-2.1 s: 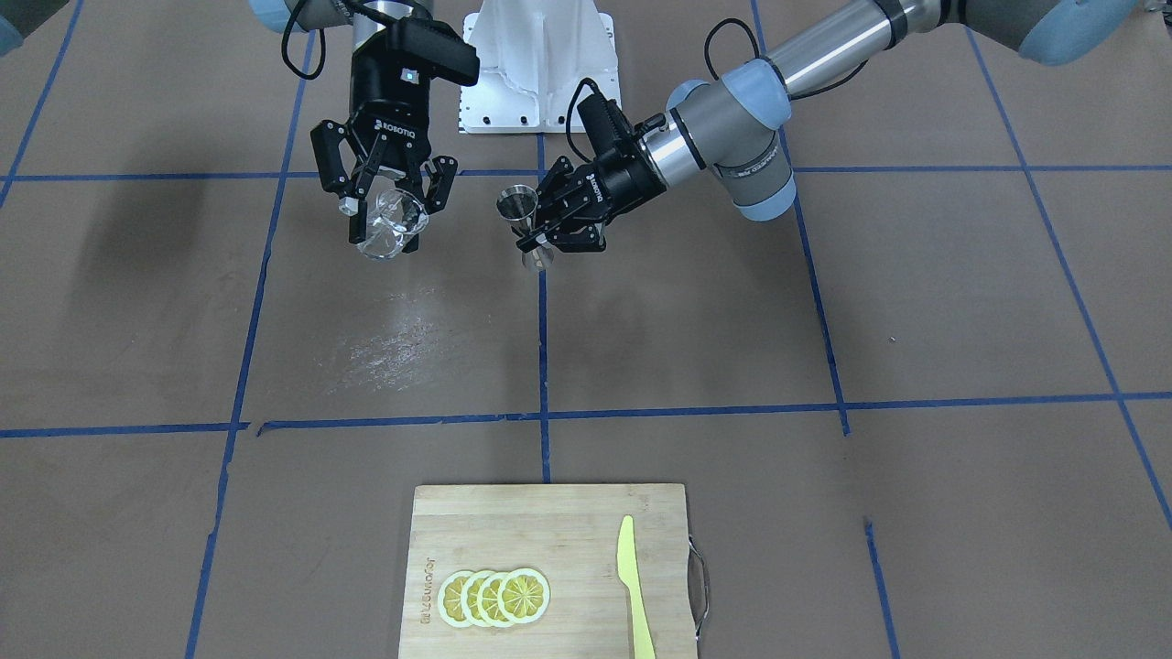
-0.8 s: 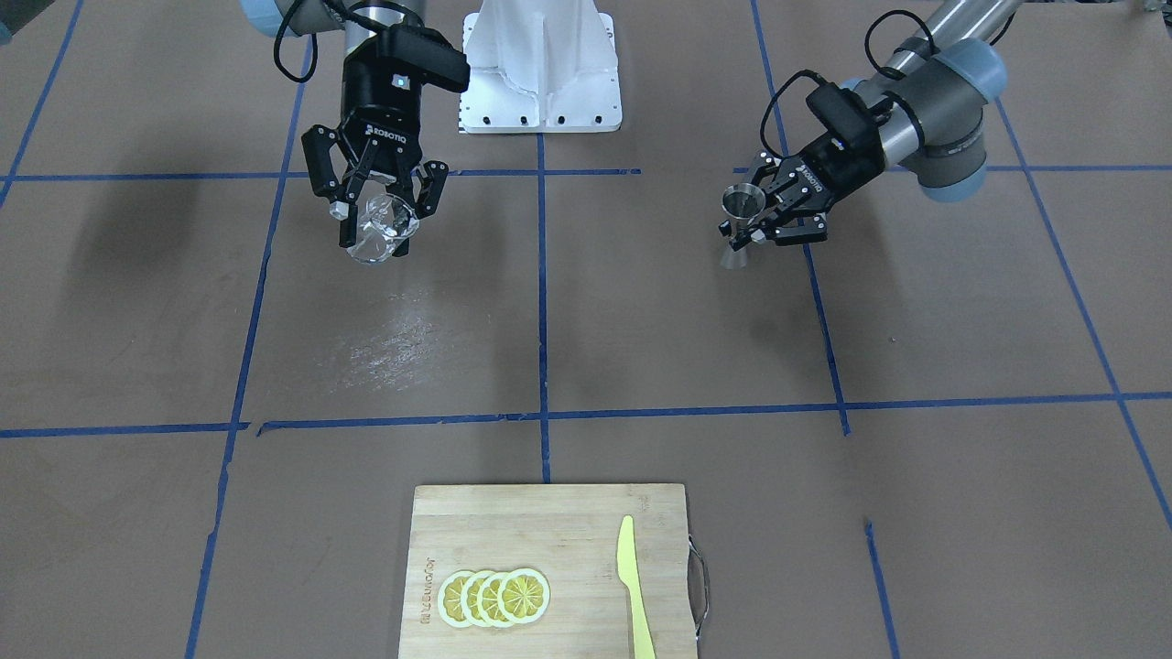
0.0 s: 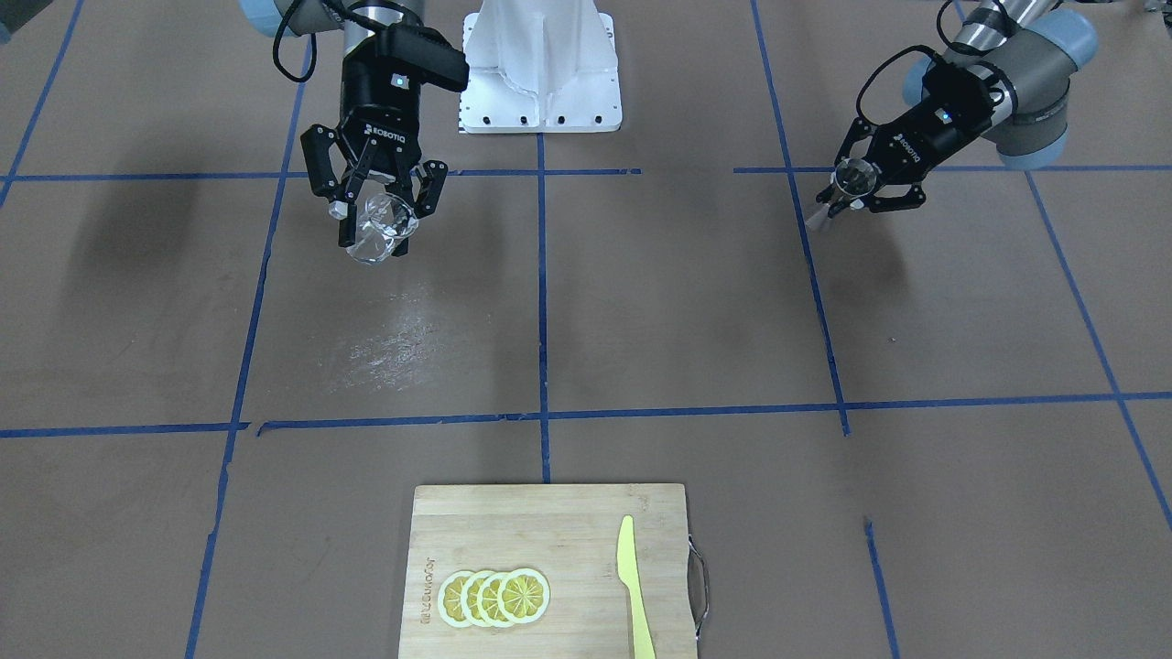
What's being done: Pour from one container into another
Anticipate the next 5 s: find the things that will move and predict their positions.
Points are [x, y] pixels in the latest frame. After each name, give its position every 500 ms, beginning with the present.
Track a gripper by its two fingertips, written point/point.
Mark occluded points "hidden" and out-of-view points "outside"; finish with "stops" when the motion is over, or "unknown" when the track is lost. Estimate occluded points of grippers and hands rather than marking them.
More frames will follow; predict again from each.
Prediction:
steel jigger: [841, 192] [852, 199] [864, 207] [874, 213] [884, 218] [893, 223] [886, 228] [878, 232] [870, 236] [859, 238] [850, 240]
robot's left gripper: [827, 215]/[818, 203] [859, 229]/[848, 218] [856, 236]/[844, 226] [878, 239]/[864, 233] [913, 246]/[898, 242] [893, 246]/[879, 242] [871, 247]/[857, 242] [872, 255]/[858, 250] [867, 260]/[854, 255] [855, 259]/[842, 254] [844, 259]/[831, 253]

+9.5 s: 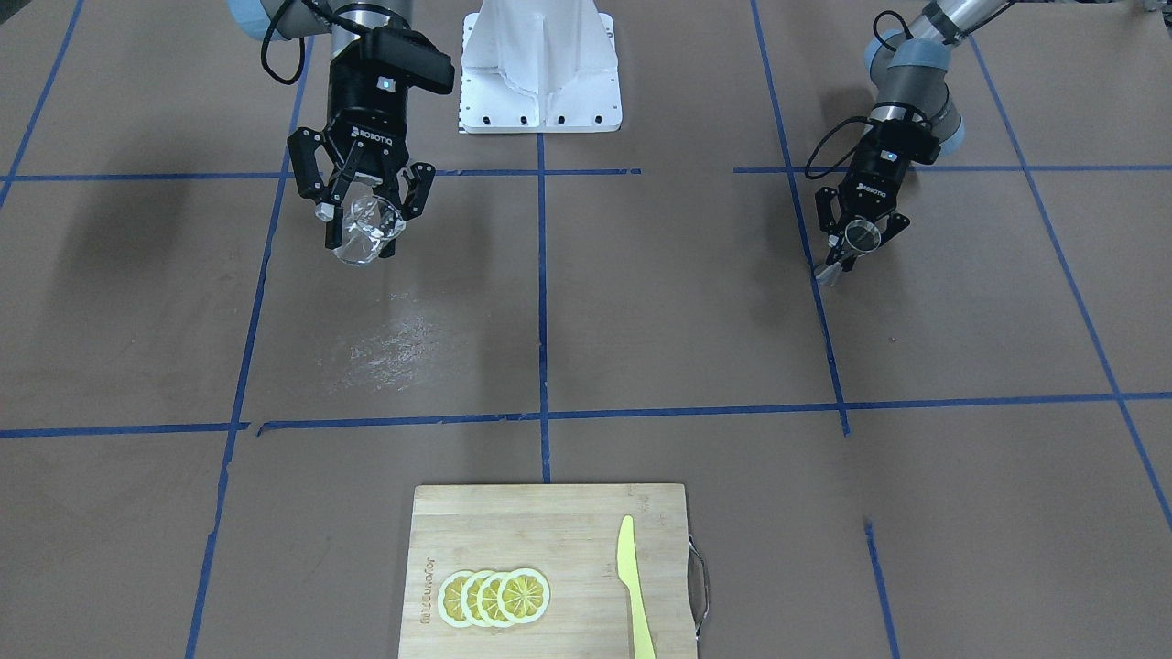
robot's left gripper: [844, 272]/[831, 267] [846, 272]/[829, 266] [860, 273]/[818, 257] [877, 263]/[819, 240] [896, 250]/[835, 226] [945, 244]/[877, 213] [1079, 287]/[996, 253] outside/[1083, 268] outside/[1104, 287] outside/[1141, 283] outside

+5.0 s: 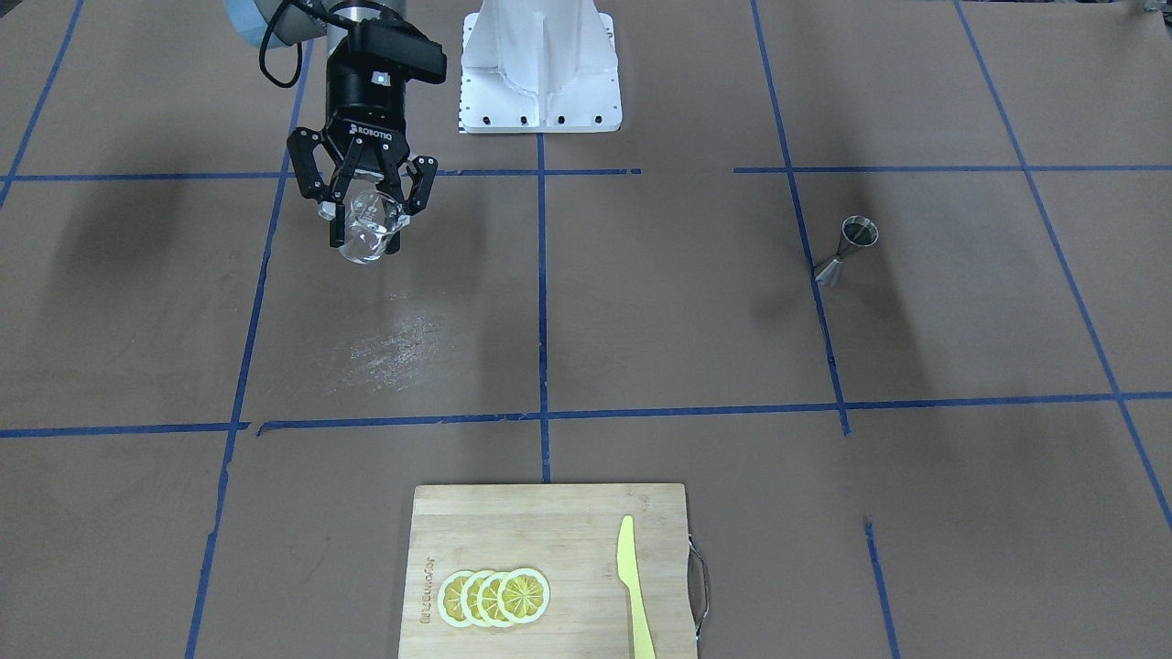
clear glass cup: [370, 225] [315, 234] [260, 243] [227, 262] [220, 291] [225, 292] stops
robot's right gripper: [388, 238]/[339, 231] [358, 240]/[307, 235] [269, 257]/[218, 254] [242, 287]/[197, 287] [233, 313]/[193, 313] [247, 315]/[210, 314] [252, 314]/[216, 313] [253, 314]/[214, 312] [267, 305]/[201, 304] [260, 299]/[191, 297] [265, 281]/[191, 281]

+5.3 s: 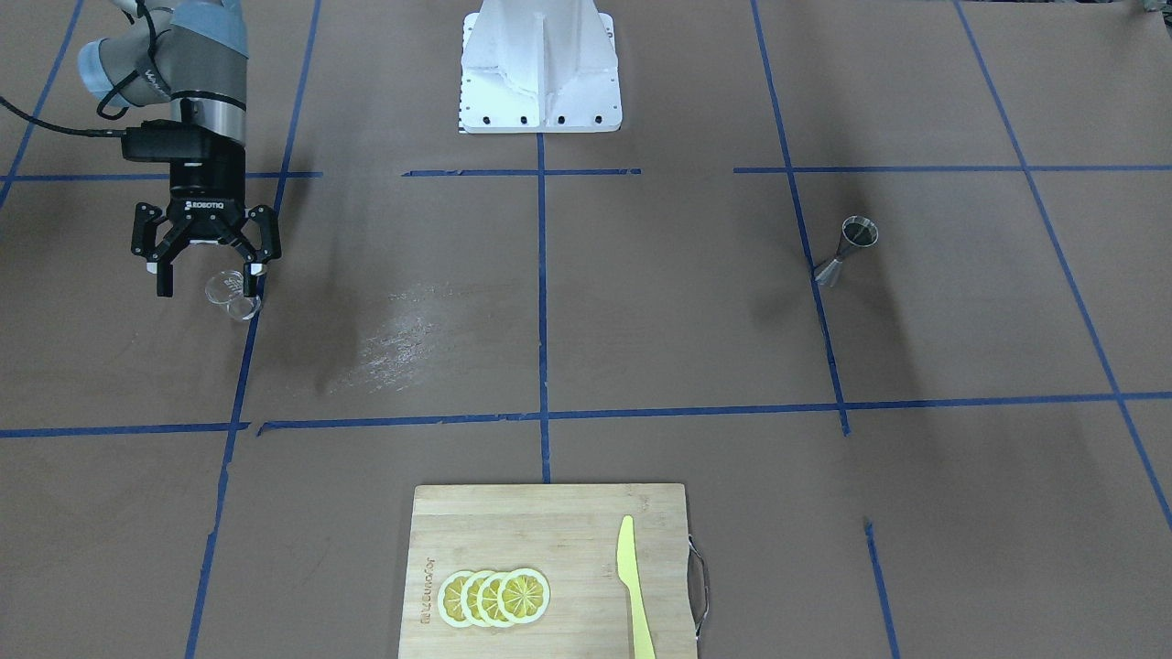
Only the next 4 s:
robot's right gripper: [243, 293]/[163, 293] [136, 345]/[42, 344] outside outside outside outside outside stops

